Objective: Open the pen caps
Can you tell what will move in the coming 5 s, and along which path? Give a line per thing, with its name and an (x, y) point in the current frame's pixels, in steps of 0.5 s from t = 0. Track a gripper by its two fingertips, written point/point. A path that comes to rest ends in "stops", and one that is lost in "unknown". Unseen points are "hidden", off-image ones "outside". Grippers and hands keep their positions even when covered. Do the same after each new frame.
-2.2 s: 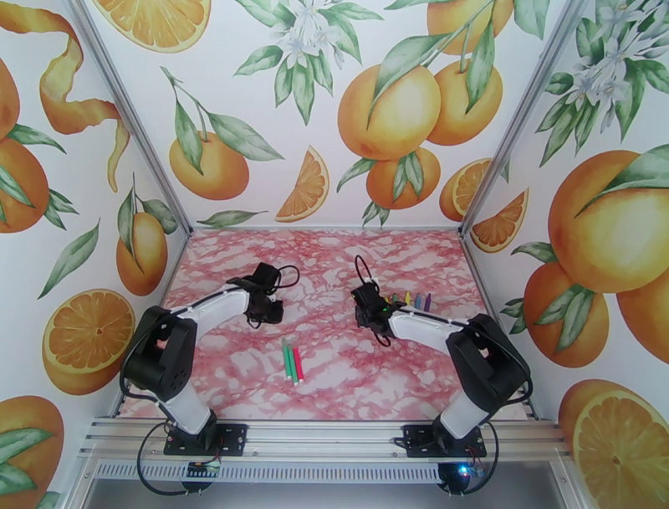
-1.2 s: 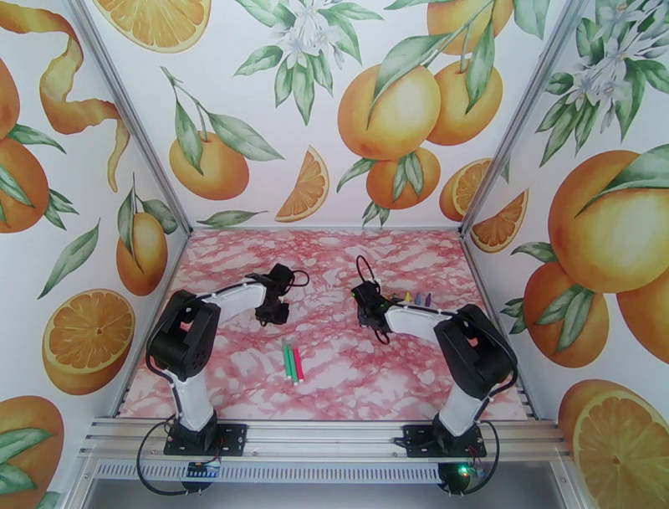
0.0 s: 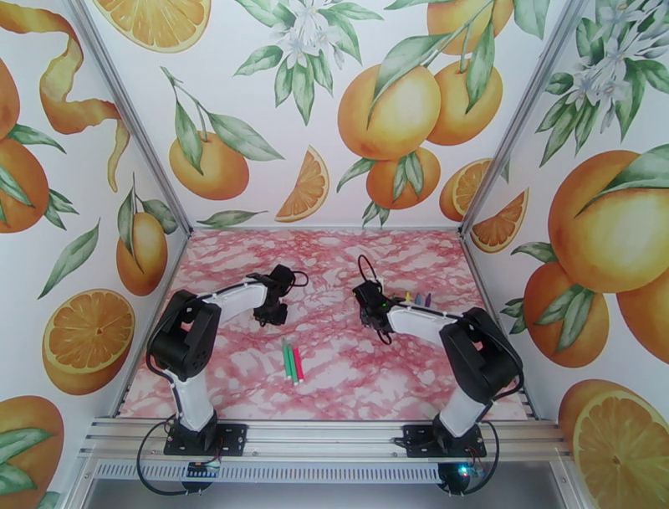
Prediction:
left gripper: (277, 315)/(285, 315) (276, 309)/(282, 312) (273, 307)/(277, 312) (267, 316)/(268, 324) (263, 320)/(264, 329) (261, 322)/(262, 330) (262, 322)/(263, 330) (263, 321)/(264, 330) (264, 321)/(265, 329) (269, 319)/(270, 327) (284, 311)/(285, 319)
right gripper: (369, 319)/(379, 317) (356, 326)/(366, 324) (340, 336)/(349, 334) (315, 359)/(324, 357) (296, 375)/(305, 373) (295, 376)/(304, 374) (295, 375)/(304, 373) (298, 374)/(305, 373) (303, 373)/(309, 372) (311, 371)/(316, 370) (326, 362)/(331, 360)

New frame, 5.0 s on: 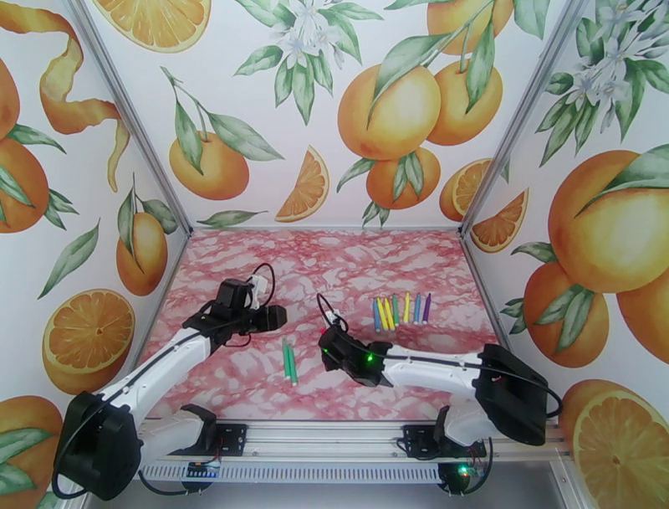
red pen: hidden (317, 336) (314, 335) (314, 334) (314, 333) (314, 333) (314, 331) (315, 345) (323, 341) (333, 332) hidden
left gripper: (284, 311)/(285, 319) (305, 309)/(306, 317) (311, 306)/(313, 314) (311, 305)/(311, 314) (310, 307)/(310, 313) (309, 308)/(309, 312) (309, 307)/(309, 311) (304, 296)/(304, 300) (298, 297)/(298, 301) (288, 307)/(290, 310) (282, 314)/(286, 315)
right gripper: (326, 362)/(331, 360) (320, 355)/(325, 353) (318, 355)/(323, 353) (317, 353)/(322, 351) (316, 351)/(321, 349) (315, 350)/(320, 348) (316, 349)/(321, 347) (318, 363)/(324, 361) (325, 359)/(330, 357) (341, 344)/(347, 342) (356, 331)/(361, 330)

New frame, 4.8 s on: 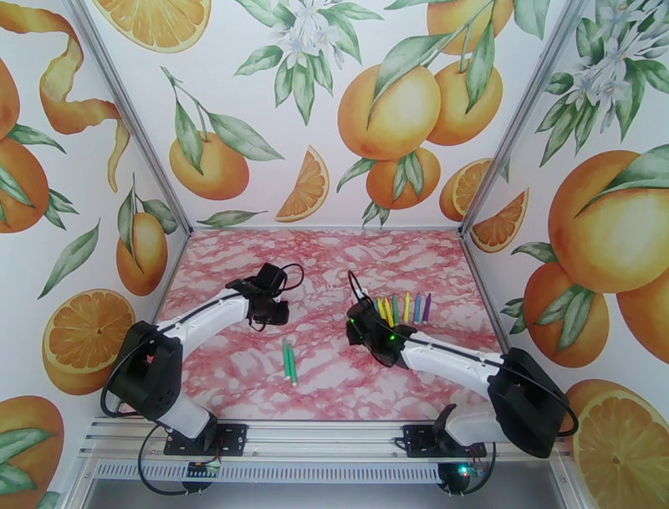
left gripper: (282, 313)/(286, 314) (281, 316)/(286, 317) (281, 318)/(285, 319) (280, 318)/(285, 319) (279, 318)/(285, 319) (278, 318)/(286, 319) (278, 312)/(284, 314) (273, 309)/(276, 315) (264, 319)/(265, 327) (259, 326)/(260, 334) (259, 325)/(260, 333)
right gripper: (353, 333)/(359, 332) (360, 327)/(365, 326) (364, 323)/(370, 322) (365, 322)/(371, 320) (364, 322)/(372, 320) (363, 322)/(372, 320) (360, 320)/(369, 318) (345, 331)/(355, 329) (318, 357)/(328, 355) (297, 374)/(306, 372) (291, 375)/(300, 373)

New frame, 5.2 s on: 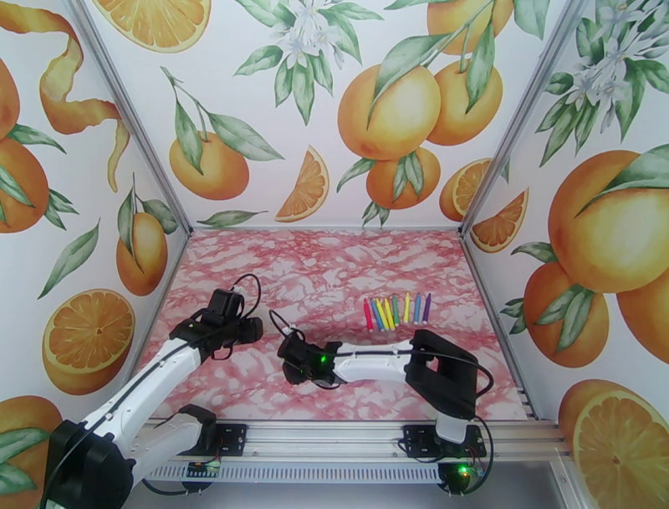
left gripper: (259, 325)/(260, 333) (260, 325)/(261, 333) (260, 325)/(261, 333) (266, 322)/(267, 330) (273, 318)/(274, 327) (282, 315)/(283, 323) (299, 312)/(300, 320) (305, 311)/(306, 319) stops
right gripper: (289, 376)/(298, 374) (291, 375)/(298, 373) (293, 374)/(299, 373) (302, 371)/(307, 370) (313, 368)/(318, 366) (320, 364)/(326, 362) (317, 359)/(323, 357) stops

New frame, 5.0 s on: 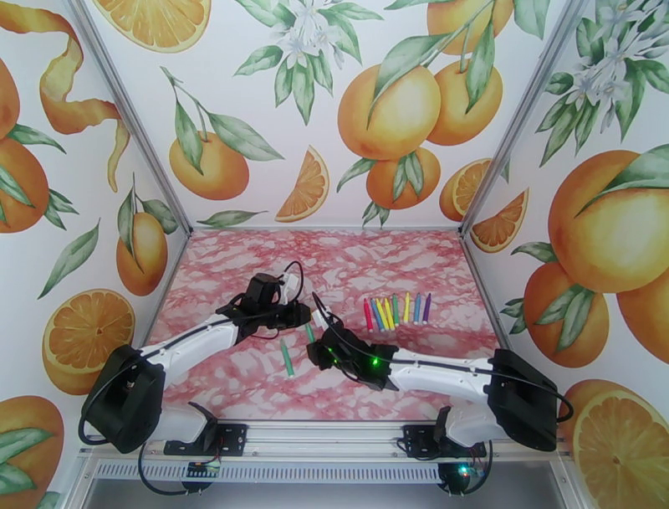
green pen: (311, 338) (311, 336) (310, 336) (313, 336) (313, 336) (316, 343) (324, 350) (331, 345) hidden hidden hidden
left gripper: (307, 310)/(307, 316) (307, 312)/(307, 316) (306, 311)/(306, 315) (307, 311)/(307, 315) (307, 311)/(307, 315) (303, 302)/(303, 306) (295, 292)/(295, 296) (291, 299)/(292, 302) (286, 308)/(289, 309) (284, 313)/(288, 314) (284, 317)/(289, 318)
right gripper: (315, 355)/(320, 353) (313, 351)/(318, 349) (311, 350)/(317, 348) (314, 350)/(319, 348) (315, 350)/(320, 348) (319, 357)/(324, 354) (327, 363)/(332, 361) (336, 349)/(342, 348) (346, 330)/(351, 329) (352, 322)/(357, 321) (354, 322)/(360, 320)

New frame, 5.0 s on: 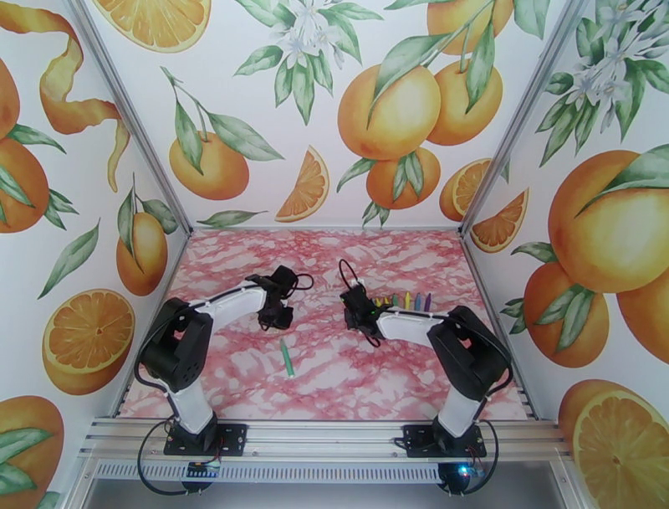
left gripper: (284, 317)/(289, 318) (286, 318)/(290, 319) (285, 318)/(292, 319) (284, 318)/(293, 319) (281, 315)/(289, 318) (274, 308)/(280, 313) (261, 307)/(264, 314) (247, 314)/(248, 322) stops
right gripper: (354, 322)/(360, 320) (355, 322)/(360, 320) (354, 322)/(362, 320) (349, 323)/(359, 322) (341, 331)/(350, 328) (330, 345)/(340, 343) (309, 359)/(318, 357) (285, 368)/(294, 366) (286, 372)/(294, 370) (294, 376)/(301, 374) (301, 379)/(306, 377)

